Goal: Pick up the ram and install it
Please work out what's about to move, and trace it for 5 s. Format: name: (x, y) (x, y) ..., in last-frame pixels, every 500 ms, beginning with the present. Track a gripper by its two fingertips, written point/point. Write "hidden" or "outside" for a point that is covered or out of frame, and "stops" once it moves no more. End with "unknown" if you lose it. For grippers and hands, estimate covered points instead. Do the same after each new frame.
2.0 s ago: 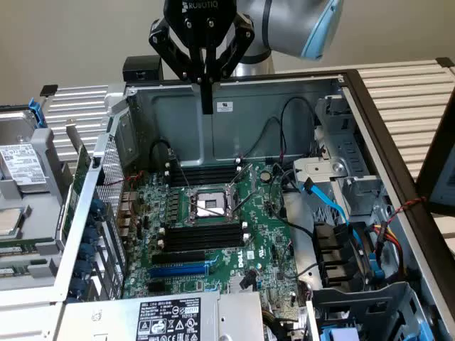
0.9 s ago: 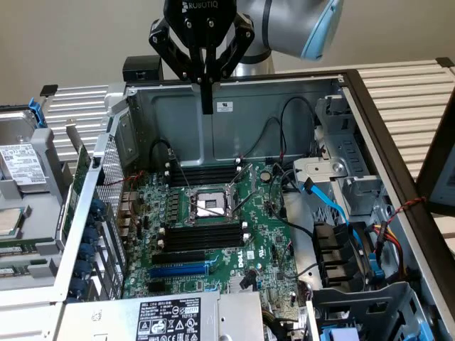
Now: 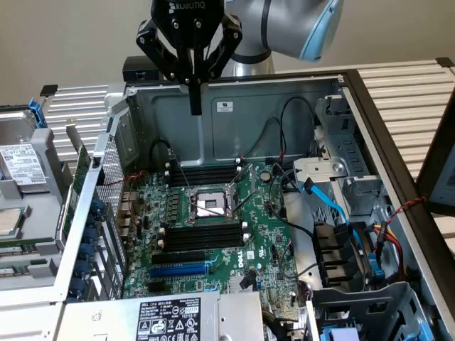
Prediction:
black Robotiq gripper: (194, 114)/(199, 114) (177, 116)/(182, 116) (161, 117)/(166, 117) (144, 119)/(149, 119) (128, 120)/(133, 120) (111, 122)/(116, 121) (96, 123)/(101, 122) (81, 124)/(86, 123) (67, 125)/(73, 125) (55, 127)/(61, 126) (44, 128)/(49, 128)

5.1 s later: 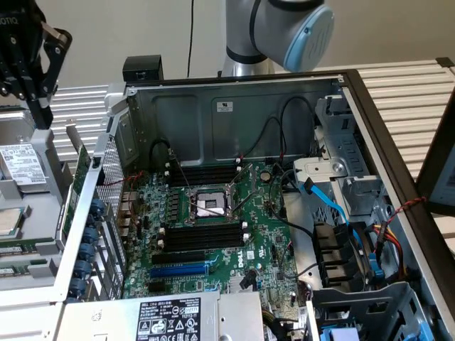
black Robotiq gripper: (41, 129)/(47, 128) (25, 131)/(31, 130) (9, 133)/(15, 133) outside outside outside outside outside outside outside outside

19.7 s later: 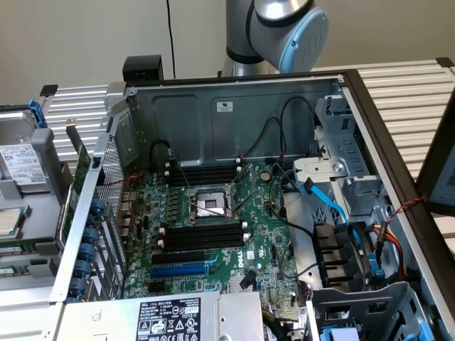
black Robotiq gripper: outside outside outside (1, 212)/(3, 208) (0, 216)/(2, 212) (0, 220)/(2, 215) (0, 225)/(2, 220) (1, 230)/(3, 225) (4, 235)/(6, 230) (3, 250)/(9, 236) (2, 266)/(12, 242)

